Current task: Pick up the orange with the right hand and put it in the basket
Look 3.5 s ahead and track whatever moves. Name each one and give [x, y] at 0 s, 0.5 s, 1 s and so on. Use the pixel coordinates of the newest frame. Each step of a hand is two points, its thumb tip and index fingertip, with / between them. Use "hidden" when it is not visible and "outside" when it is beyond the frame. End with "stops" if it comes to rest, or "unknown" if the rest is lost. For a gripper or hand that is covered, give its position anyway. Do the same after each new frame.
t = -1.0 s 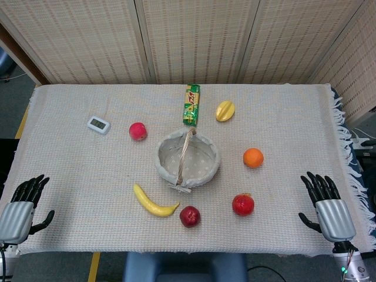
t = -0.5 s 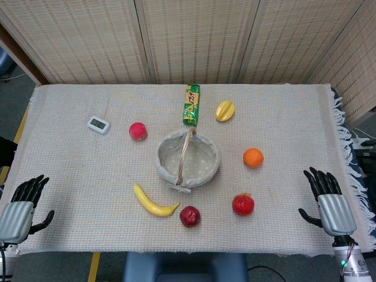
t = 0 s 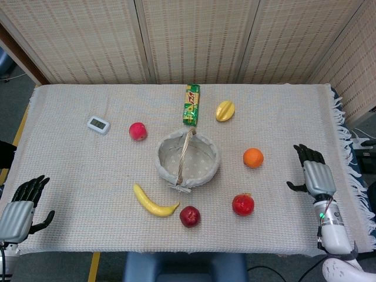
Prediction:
orange: [253, 157] [253, 157] [253, 157] [247, 159] [233, 154] [204, 161] [206, 156] [192, 158]
right robot hand: [288, 183]/[294, 146] [260, 175]/[265, 141] [247, 172]/[251, 139] [237, 166]/[243, 137] [223, 162]/[227, 135] [195, 170]/[195, 145] [200, 168]/[199, 138] [201, 171]/[201, 134]

